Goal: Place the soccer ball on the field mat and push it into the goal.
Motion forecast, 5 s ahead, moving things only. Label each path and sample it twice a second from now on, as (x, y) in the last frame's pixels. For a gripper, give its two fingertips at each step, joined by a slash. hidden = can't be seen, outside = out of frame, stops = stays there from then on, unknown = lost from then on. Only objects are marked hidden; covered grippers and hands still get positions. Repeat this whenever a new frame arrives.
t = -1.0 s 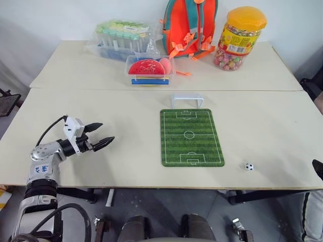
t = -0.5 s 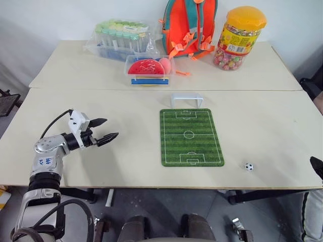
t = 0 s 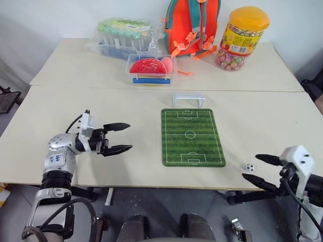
small black-and-white soccer ball: (249, 167) (249, 167) (247, 164) (198, 150) (189, 159) (190, 161) (194, 160) (195, 159) (196, 152) (195, 124) (187, 99)
left gripper: (130, 126)/(133, 146) (130, 135)/(130, 157) (131, 135)/(132, 158) (132, 136)/(134, 160) (121, 145)/(122, 169) (120, 144)/(122, 168) (122, 141)/(124, 166) (124, 139)/(126, 163) (125, 137)/(126, 161) (126, 134)/(128, 157) (128, 126)/(132, 148)
right gripper: (242, 174)/(255, 156) (241, 175)/(252, 158) (241, 167)/(245, 161) (195, 155)/(196, 147) (187, 164)/(186, 156) (187, 166)/(186, 155) (188, 166)/(186, 154) (191, 163)/(190, 155) (195, 164)/(194, 161) (209, 128)/(208, 125) (233, 116)/(235, 110)

